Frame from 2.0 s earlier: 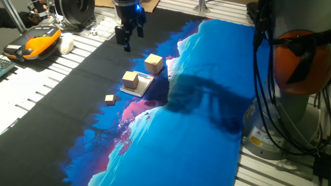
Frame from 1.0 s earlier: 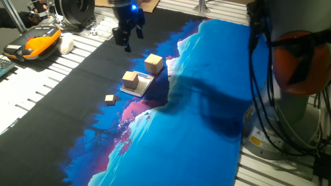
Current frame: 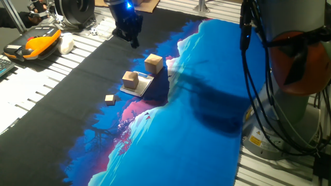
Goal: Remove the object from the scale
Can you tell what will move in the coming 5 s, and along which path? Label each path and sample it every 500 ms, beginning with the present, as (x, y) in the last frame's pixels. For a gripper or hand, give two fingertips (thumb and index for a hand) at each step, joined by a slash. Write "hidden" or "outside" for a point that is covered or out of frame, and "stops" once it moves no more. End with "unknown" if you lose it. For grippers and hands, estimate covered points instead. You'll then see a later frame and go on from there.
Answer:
human hand: (40, 19)/(44, 7) (40, 19)/(44, 7) (38, 16)/(43, 5) (34, 10)/(38, 1) outside outside outside (17, 4)/(21, 0) (16, 4)/(20, 0) (19, 8)/(23, 1) (23, 11)/(26, 3)
gripper: (134, 48)/(137, 46) (136, 47)/(136, 47) (136, 47)/(136, 47) (135, 47)/(135, 47) (135, 47)/(135, 47) (135, 47)/(135, 47) (127, 56)/(132, 53) (120, 63)/(129, 55) (117, 72)/(130, 58) (119, 79)/(131, 65) (124, 83)/(134, 69)

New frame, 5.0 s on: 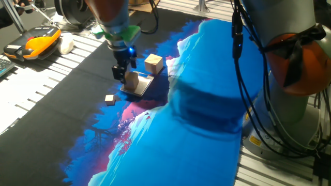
medium wooden cube: (130, 80) (130, 80) (131, 81) (134, 76) (145, 74) (145, 74) (147, 76) (153, 81) (156, 84) (158, 87) (157, 87)
gripper: (124, 83)/(134, 69) (127, 85)/(135, 73) (129, 84)/(134, 76) (133, 80)/(137, 72) (142, 79)/(147, 71) (143, 78)/(148, 71) (143, 79)/(148, 71) (150, 85)/(155, 77) (155, 89)/(160, 81) (156, 91)/(161, 83) (153, 92)/(161, 81)

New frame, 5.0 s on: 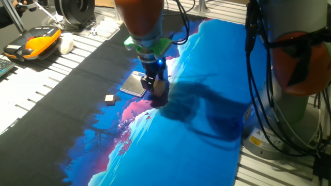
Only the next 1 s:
human hand: (26, 10)/(28, 2) (18, 7)/(21, 1) outside
gripper: (152, 92)/(161, 81) (144, 84)/(153, 74) (142, 72)/(146, 68)

